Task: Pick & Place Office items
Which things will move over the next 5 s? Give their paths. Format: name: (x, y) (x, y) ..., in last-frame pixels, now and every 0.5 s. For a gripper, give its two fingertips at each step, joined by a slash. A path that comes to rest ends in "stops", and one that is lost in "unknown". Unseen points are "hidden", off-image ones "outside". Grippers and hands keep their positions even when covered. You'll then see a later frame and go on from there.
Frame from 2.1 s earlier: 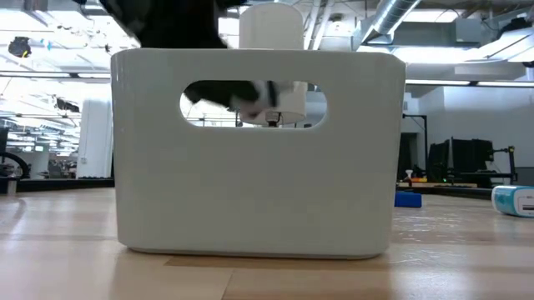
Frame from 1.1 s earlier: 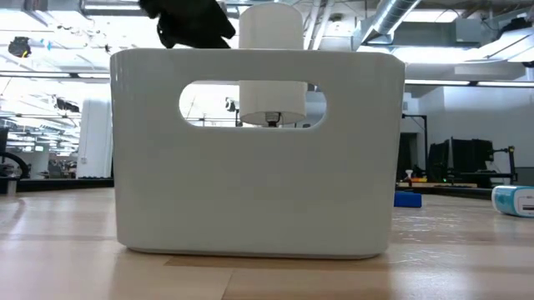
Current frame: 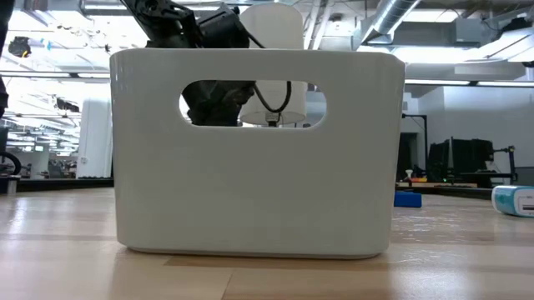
left gripper: (229, 203)/(207, 194) (229, 198)/(210, 192) (227, 197)/(209, 191) (236, 187)/(217, 181) (248, 154)/(227, 148) (194, 128)/(156, 119) (125, 106)/(64, 94) (132, 125)/(73, 115) (192, 173)/(150, 167) (200, 208)/(163, 200) (199, 210)/(171, 204)

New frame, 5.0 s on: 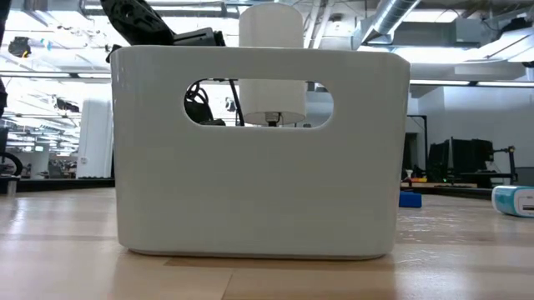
teal USB charger: hidden hidden hidden (175, 35) (234, 102) (249, 105) hidden hidden hidden hidden hidden
left gripper: (199, 210)/(171, 204) (176, 163)/(148, 159) (177, 95)/(152, 103) (184, 20)/(163, 43) (238, 88)/(224, 109) (254, 92)/(237, 112) (256, 40)/(247, 71) outside outside outside outside

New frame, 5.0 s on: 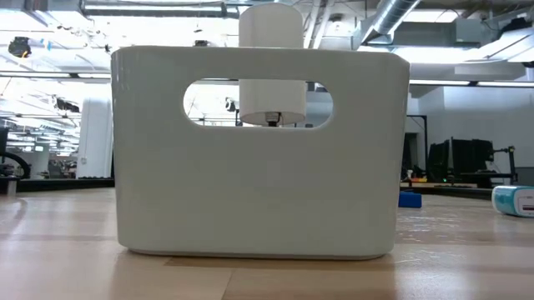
right gripper: outside outside outside outside (497, 147)/(521, 149) (424, 137)/(467, 138) outside (465, 95)/(505, 103) (438, 162)/(471, 169) (448, 176)/(501, 181) (440, 183)/(501, 188)

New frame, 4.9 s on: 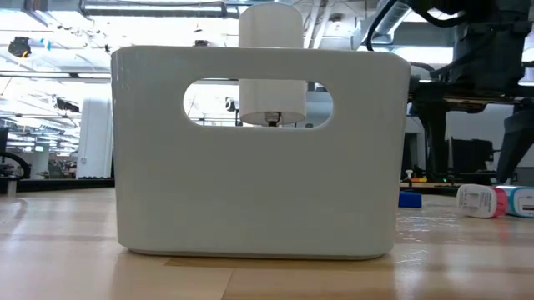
pink and white USB charger: (481, 201) (478, 201) (477, 201) (466, 194) (407, 80) hidden (298, 11) (278, 25) (281, 30) hidden hidden
right gripper: (439, 178)/(499, 183) (442, 201)/(509, 209) (448, 211)/(512, 219) (442, 205)/(492, 211) (387, 81)/(427, 87) outside (279, 0)/(317, 17) (242, 17)/(290, 48) (244, 31)/(296, 57) (243, 42)/(306, 89) outside

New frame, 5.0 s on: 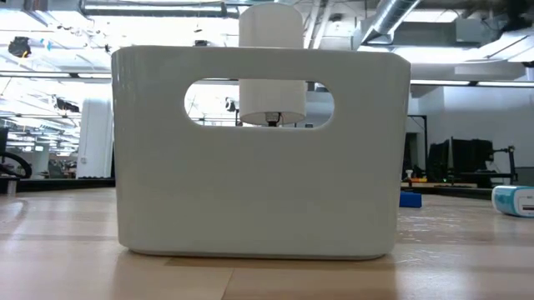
teal and white USB charger: (516, 201) (516, 201) (516, 201) (516, 201) (517, 201) (510, 189) (488, 127) hidden hidden hidden (284, 74)
right gripper: outside (486, 118)/(532, 117) (506, 172)/(532, 176) (495, 198)/(532, 204) (493, 208)/(532, 215) (487, 196)/(532, 203) (464, 135)/(515, 132) outside outside outside (256, 74)/(301, 101)

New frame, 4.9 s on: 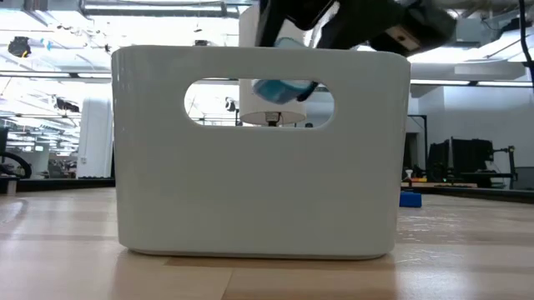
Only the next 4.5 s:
teal and white USB charger: (283, 72) (289, 81) hidden hidden hidden hidden hidden hidden hidden hidden

